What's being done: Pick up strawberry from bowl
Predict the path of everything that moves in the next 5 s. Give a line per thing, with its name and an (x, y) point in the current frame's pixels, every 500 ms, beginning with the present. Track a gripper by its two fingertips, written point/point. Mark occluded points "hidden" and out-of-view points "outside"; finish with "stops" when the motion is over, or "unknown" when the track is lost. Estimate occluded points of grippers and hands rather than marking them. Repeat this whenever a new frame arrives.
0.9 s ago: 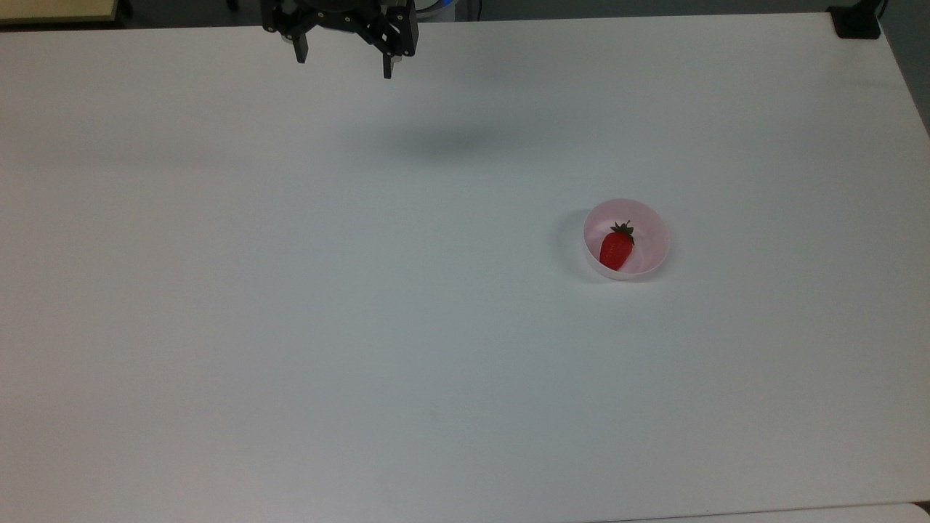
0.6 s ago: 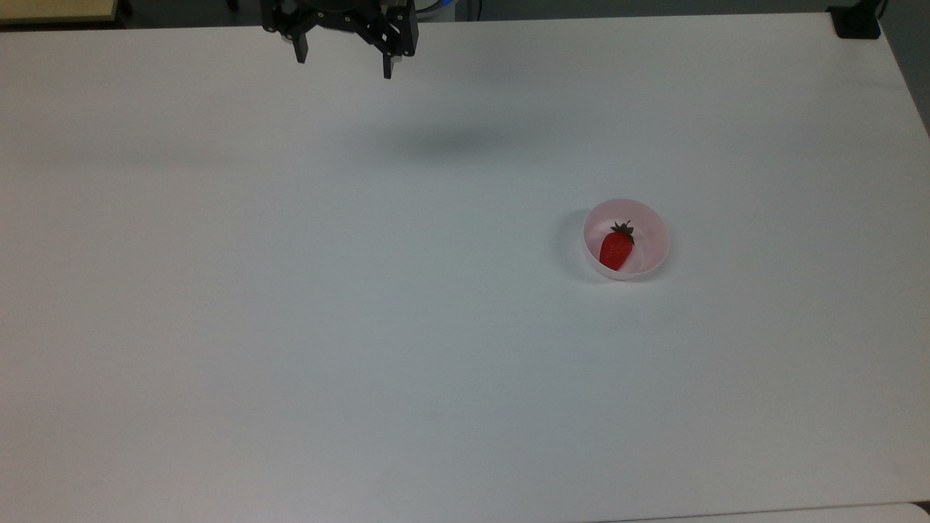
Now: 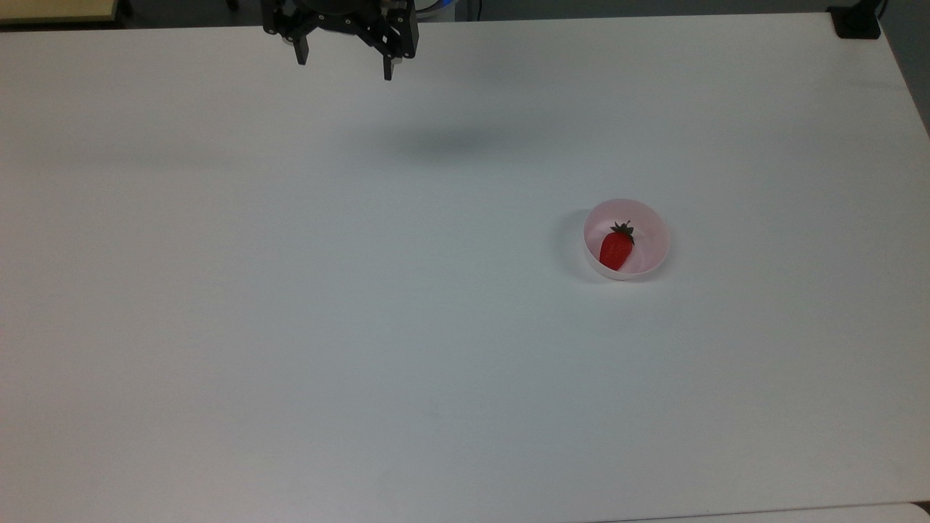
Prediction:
red toy strawberry: (618, 247) (618, 247) (618, 247) (618, 247) (618, 247) (618, 247) (616, 246) (618, 250) (614, 247) (550, 233) (438, 236)
gripper: (308, 61)/(385, 75) (347, 88)/(423, 99) (467, 113)/(537, 129) (559, 166)/(622, 189) (591, 206)/(644, 227) (601, 222)/(649, 243) (599, 232)/(644, 253) (611, 244)/(638, 255) (617, 234)/(645, 245) (574, 207)/(604, 211) (401, 233)/(431, 233)

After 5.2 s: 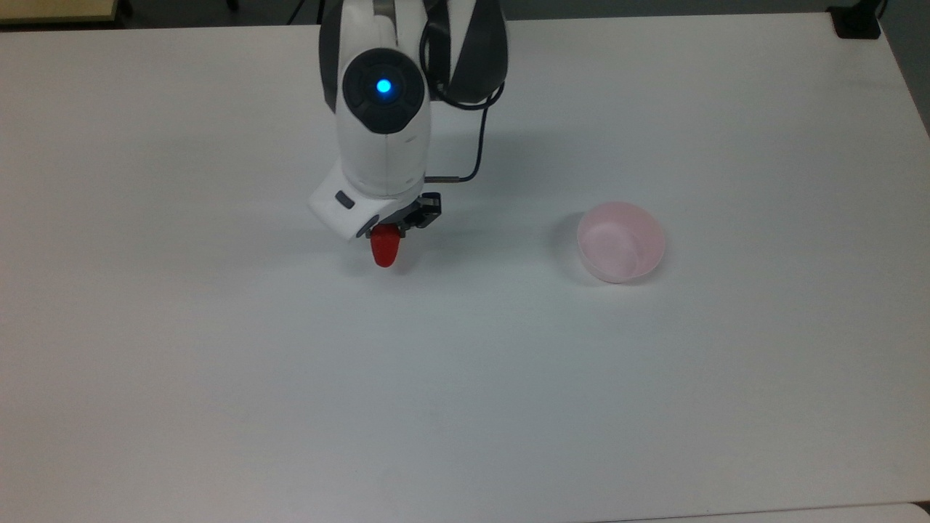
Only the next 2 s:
red toy strawberry: (385, 243) (358, 248) (344, 245) stops
gripper: (370, 237)/(400, 236) (349, 244)/(388, 242) (328, 231)/(395, 230) (292, 115)/(369, 131) (280, 70)/(358, 84)

